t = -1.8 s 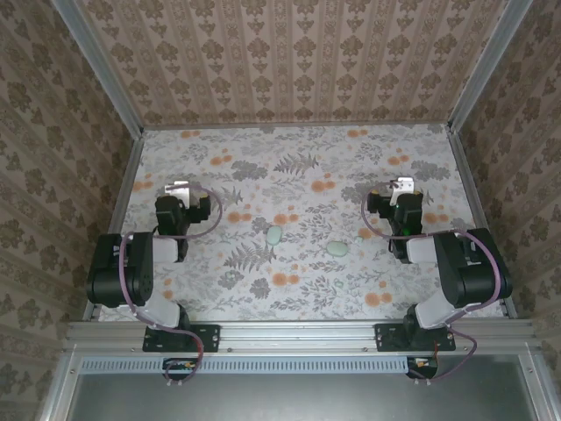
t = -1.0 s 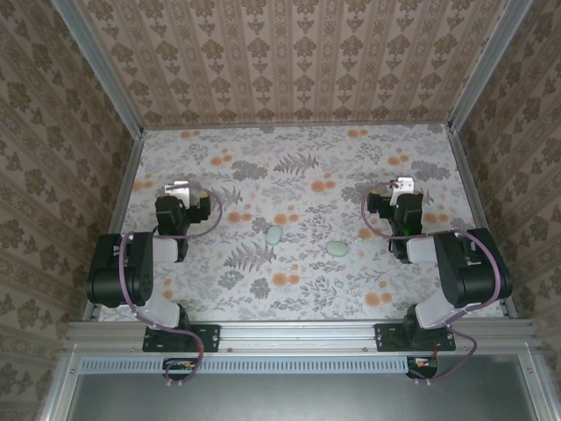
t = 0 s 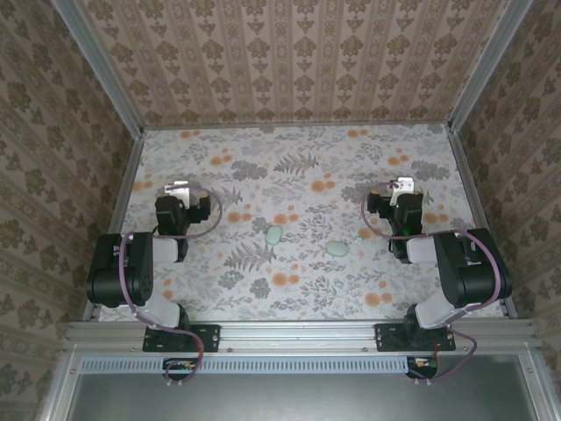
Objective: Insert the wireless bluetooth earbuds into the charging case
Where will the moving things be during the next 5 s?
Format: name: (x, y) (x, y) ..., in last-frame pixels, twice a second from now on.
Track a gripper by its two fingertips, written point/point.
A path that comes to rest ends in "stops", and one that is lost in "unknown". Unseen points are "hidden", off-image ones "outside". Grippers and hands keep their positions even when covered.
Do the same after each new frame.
mint green charging case: (274, 234) (274, 234) hidden hidden hidden (275, 234) (286, 227) (294, 222) (296, 220) (285, 216) (272, 213)
robot's left gripper: (172, 196)/(202, 196) (169, 195)/(199, 194) (184, 195)/(213, 196) (251, 238)/(274, 248) (261, 234)/(282, 243) (269, 237)/(279, 242) (282, 225)/(288, 232) (293, 225)/(298, 234) (296, 222)/(299, 231) (290, 217)/(296, 225) (256, 232)/(266, 233)
robot's right gripper: (376, 191)/(407, 192) (377, 192)/(407, 192) (370, 175)/(400, 181) (324, 214)/(350, 216) (329, 223)/(355, 226) (327, 218)/(352, 224) (319, 212)/(339, 221) (301, 216)/(317, 225) (295, 222)/(304, 229) (294, 217)/(305, 224) (321, 214)/(335, 222)

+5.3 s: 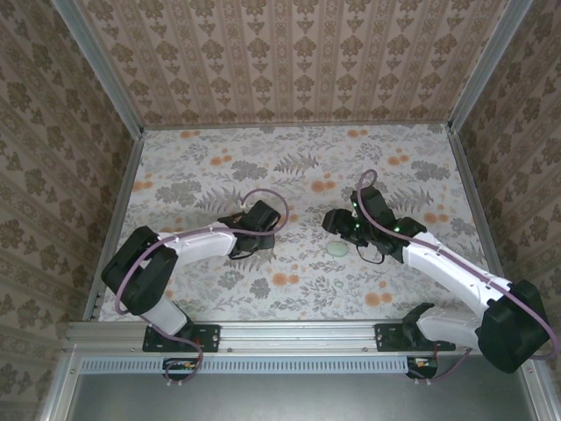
mint green charging case: hidden hidden hidden hidden hidden hidden (280, 224) (289, 226) (294, 230) stops
robot's left gripper: (256, 238)/(267, 237) (237, 232)/(262, 228) (184, 230)/(206, 218) (187, 232)/(208, 221) (187, 230)/(209, 220) (193, 217)/(213, 212) (211, 201)/(229, 209) (253, 206)/(257, 231) (284, 218)/(279, 243) (297, 222)/(291, 240) (296, 227)/(293, 235)
robot's right gripper: (326, 222)/(341, 229) (311, 237)/(328, 241) (253, 244)/(273, 242) (251, 247)/(270, 241) (252, 244)/(265, 239) (265, 243)/(273, 238) (284, 237)/(289, 231) (294, 239)/(298, 232) (300, 243)/(302, 235) (301, 246)/(303, 237) (300, 248)/(305, 234)

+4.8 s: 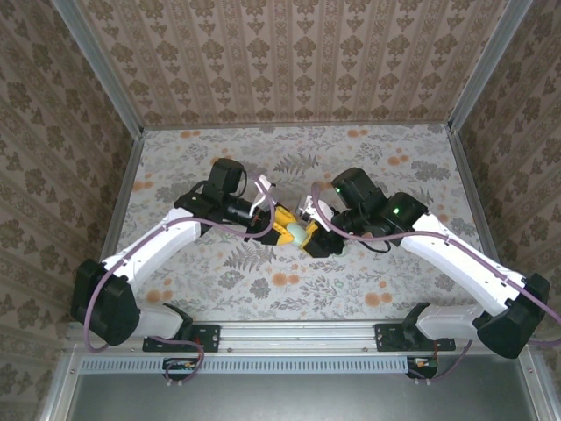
mint green charging case: (297, 234) (297, 225) (296, 219) (295, 214) stops
robot's left gripper: (296, 228)/(293, 237) (294, 222)/(293, 230) (291, 209)/(292, 216) (292, 206)/(291, 214) (291, 204)/(291, 211) (292, 204)/(291, 211) (292, 204)/(291, 216) (290, 208)/(287, 224) stops
robot's right gripper: (302, 248)/(304, 239) (300, 243)/(306, 226) (296, 234)/(300, 219) (296, 223)/(299, 212) (295, 220)/(297, 212) stops

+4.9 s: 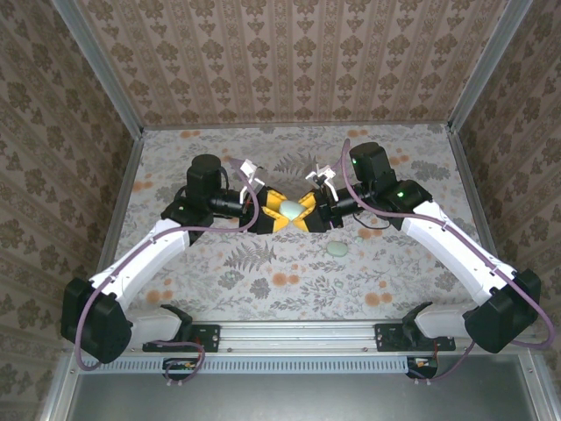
mint green charging case: (292, 210) (292, 210) (291, 210) (290, 210) (290, 210) (289, 210) (287, 210) (283, 210) (276, 205) (252, 198) (228, 198)
robot's left gripper: (291, 209)/(288, 222) (290, 211)/(288, 220) (290, 210)/(287, 222) (289, 214)/(287, 218) (288, 214)/(287, 219) (286, 212)/(286, 218) (282, 217)/(282, 223) (279, 216)/(279, 222) (273, 213)/(273, 218) (251, 205)/(252, 209) (222, 207)/(225, 210)
robot's right gripper: (294, 223)/(294, 214) (293, 223)/(293, 215) (292, 224)/(292, 215) (293, 224)/(292, 216) (290, 222)/(292, 206) (290, 217)/(294, 202) (290, 204)/(297, 191) (289, 203)/(296, 192) (291, 200)/(299, 189) (306, 189)/(321, 187) (287, 237)/(300, 234)

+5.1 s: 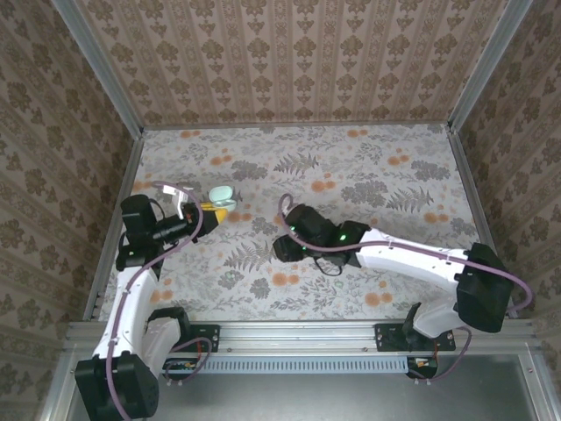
mint green charging case: (223, 198) (216, 195) (209, 188) (207, 185) (209, 185) (223, 185) (259, 196) (265, 198) (265, 205) stops
robot's left gripper: (220, 208)/(223, 210) (215, 204)/(218, 205) (209, 197)/(212, 197) (206, 194)/(210, 194) (207, 193)/(210, 194) (222, 194)/(225, 196) (257, 205)/(259, 209) (263, 206)/(265, 211) (262, 211)/(264, 216) stops
robot's right gripper: (279, 247)/(291, 241) (226, 276)/(236, 268) (224, 278)/(233, 271) (227, 279)/(234, 271) (230, 275)/(234, 271) (261, 235)/(266, 233) (254, 217)/(260, 216) (260, 210)/(266, 209) (256, 213)/(262, 212) stops

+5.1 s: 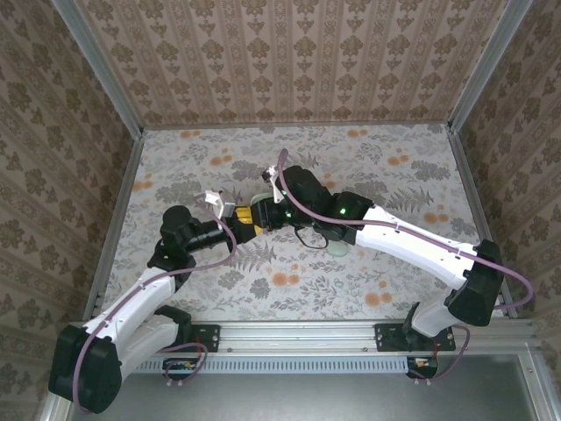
mint green charging case: (263, 207) (263, 207) (263, 207) (263, 207) (264, 208) hidden hidden hidden hidden hidden (235, 182)
robot's left gripper: (261, 215)/(263, 220) (261, 215)/(263, 220) (261, 215)/(263, 220) (261, 215)/(263, 220) (261, 217)/(263, 222) (261, 216)/(263, 221) (260, 216)/(263, 221) (261, 216)/(264, 221) (261, 216)/(264, 221) (260, 215)/(263, 220) (247, 202)/(250, 207)
robot's right gripper: (253, 211)/(260, 209) (255, 209)/(262, 207) (254, 209)/(264, 207) (256, 206)/(267, 204) (257, 208)/(268, 206) (257, 210)/(269, 208) (256, 207)/(265, 206) (257, 208)/(264, 207) (256, 211)/(265, 209) (262, 200)/(275, 199) (307, 188)/(319, 190)

